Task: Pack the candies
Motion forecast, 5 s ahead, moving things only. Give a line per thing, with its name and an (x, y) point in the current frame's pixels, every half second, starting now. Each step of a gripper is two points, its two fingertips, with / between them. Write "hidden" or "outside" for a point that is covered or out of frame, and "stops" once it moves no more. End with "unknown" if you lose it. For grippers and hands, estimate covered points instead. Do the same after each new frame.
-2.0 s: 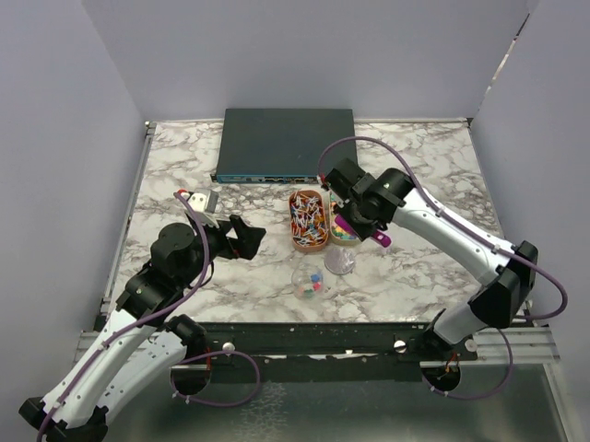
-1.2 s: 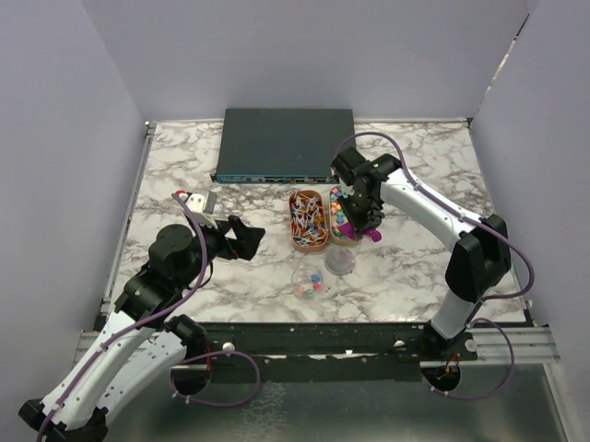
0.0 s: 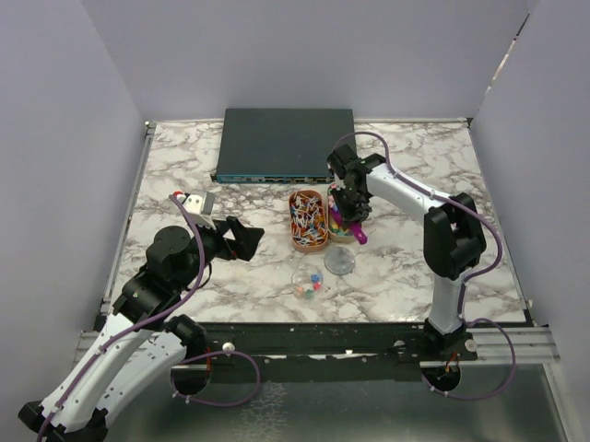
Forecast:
purple scoop: (347, 223) (343, 218) (342, 216) (344, 213) (348, 212) (351, 212) (335, 231) (318, 250) (314, 256) (316, 255) (319, 260)
robot's left gripper: (232, 222)/(262, 229) (232, 222)/(262, 229) (233, 222)/(263, 229) (234, 222)/(264, 229) (234, 223)/(264, 228) (234, 223)/(264, 228) (240, 224)/(269, 232) (251, 228)/(278, 238) (255, 230)/(281, 240) stops
robot's right gripper: (346, 229)/(352, 227) (345, 227)/(351, 226) (344, 225)/(349, 224) (344, 225)/(350, 223) (353, 223)/(359, 222) (356, 231)/(361, 228) (343, 255)/(346, 250) (328, 270)/(329, 263) (322, 265)/(324, 258) (327, 263)/(328, 255) (327, 264)/(329, 257)

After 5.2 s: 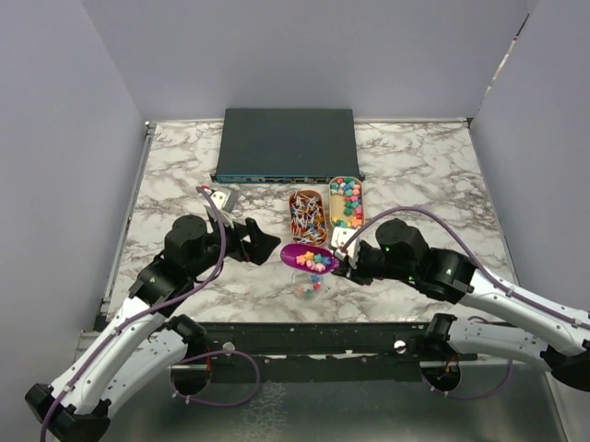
purple scoop: (320, 262) (336, 278) (343, 281) (346, 275) (346, 267) (345, 252) (348, 233) (358, 213) (361, 220) (359, 223) (353, 220)
robot's left gripper: (253, 229)/(279, 239) (247, 226)/(275, 235) (247, 226)/(275, 235) (247, 226)/(275, 235) (246, 225)/(274, 234) (245, 225)/(273, 233) stops
robot's right gripper: (332, 269)/(333, 262) (350, 284)/(350, 277) (358, 285)/(358, 278) (362, 277)/(362, 270) (362, 268)/(362, 261) (358, 251)/(358, 244) (357, 226)/(361, 219) (360, 219)/(367, 216) (363, 227)/(369, 225) (359, 232)/(365, 230) (355, 228)/(361, 227)

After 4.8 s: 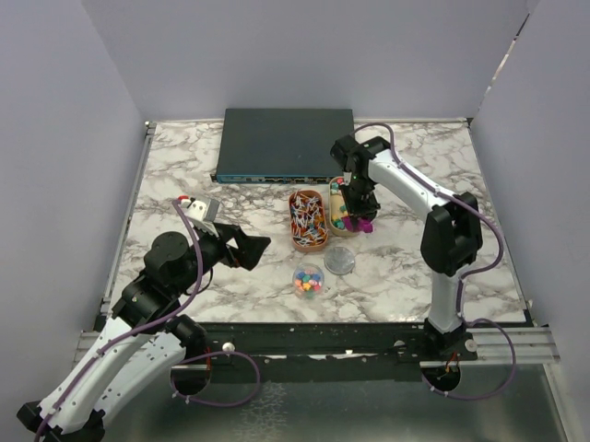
purple scoop: (356, 222) (349, 217) (348, 215) (349, 213) (349, 214) (332, 224) (311, 247) (310, 251) (313, 254) (318, 256) (326, 268)
robot's left gripper: (241, 227)/(269, 238) (240, 227)/(269, 238) (241, 228)/(269, 238) (242, 229)/(270, 238) (243, 229)/(272, 238) (244, 229)/(273, 239) (250, 230)/(278, 240) (253, 232)/(281, 242) (256, 231)/(283, 242) (261, 233)/(286, 244) (255, 231)/(282, 241)
robot's right gripper: (356, 230)/(362, 229) (350, 224)/(356, 224) (348, 225)/(354, 224) (351, 226)/(356, 225) (357, 223)/(362, 222) (351, 232)/(356, 229) (327, 263)/(330, 256) (326, 267)/(328, 260) (327, 264)/(328, 256) (331, 266)/(332, 258) (339, 274)/(340, 267)

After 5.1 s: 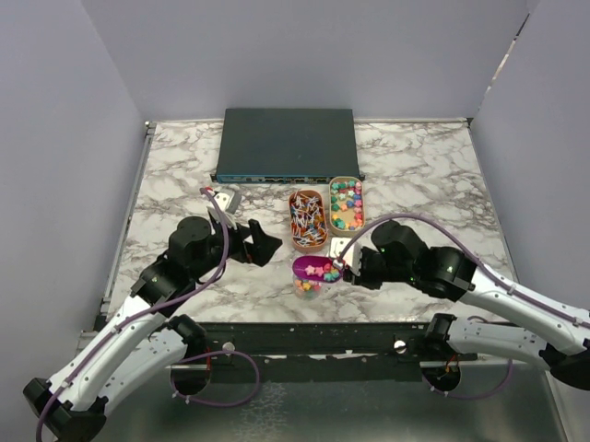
purple scoop: (328, 271) (341, 278) (344, 275) (346, 270) (342, 256) (332, 241) (323, 239) (325, 238) (321, 239) (315, 234) (311, 230)
robot's left gripper: (254, 230)/(281, 240) (252, 229)/(280, 239) (250, 228)/(278, 237) (249, 227)/(277, 237) (247, 227)/(275, 236) (246, 226)/(273, 236) stops
robot's right gripper: (344, 277)/(344, 269) (358, 282)/(359, 275) (361, 276)/(361, 269) (360, 271)/(360, 264) (356, 258)/(356, 250) (342, 241)/(345, 234) (326, 246)/(331, 242) (327, 245)/(332, 242) (323, 244)/(329, 242) (316, 238)/(322, 236) (314, 238)/(319, 236)

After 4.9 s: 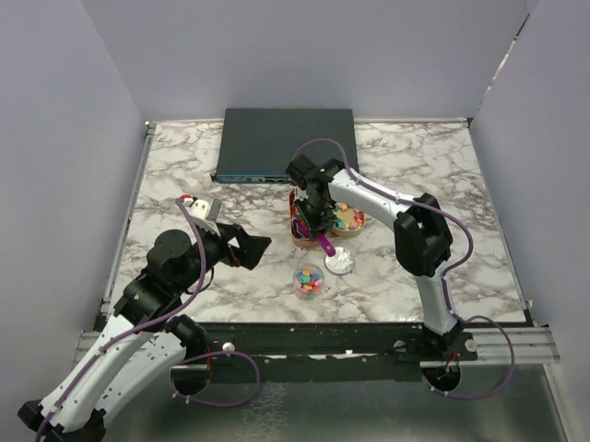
purple scoop: (311, 230) (310, 228) (311, 224) (314, 220) (320, 216) (326, 215) (334, 254) (339, 263) (345, 273) (350, 273) (350, 271)
robot's right gripper: (314, 239)/(320, 237) (314, 238)/(319, 236) (316, 235)/(321, 233) (321, 233)/(326, 231) (327, 231)/(333, 229) (338, 232)/(343, 228) (349, 264)/(350, 258) (355, 285)/(356, 279) (362, 281)/(363, 275) (366, 276)/(367, 269) (368, 272)/(368, 265)

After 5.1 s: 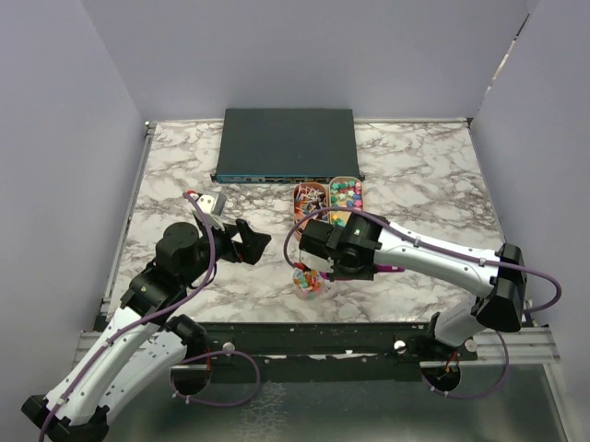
purple scoop: (349, 271) (347, 269) (322, 262) (312, 256) (312, 253) (315, 257) (315, 258) (312, 252) (318, 236) (318, 233) (318, 239)
robot's left gripper: (241, 227)/(270, 235) (241, 227)/(270, 235) (247, 229)/(275, 239) (254, 230)/(280, 242) (256, 229)/(282, 241) (260, 230)/(284, 243) (260, 230)/(284, 243) (250, 228)/(277, 238) (244, 225)/(272, 234) stops
robot's right gripper: (367, 272)/(367, 265) (364, 269)/(363, 262) (341, 267)/(342, 260) (328, 264)/(329, 256) (328, 262)/(330, 254) (327, 267)/(329, 259) (324, 269)/(326, 261) (323, 262)/(326, 255) (324, 245)/(330, 241) (321, 240)/(327, 239) (316, 248)/(322, 248)

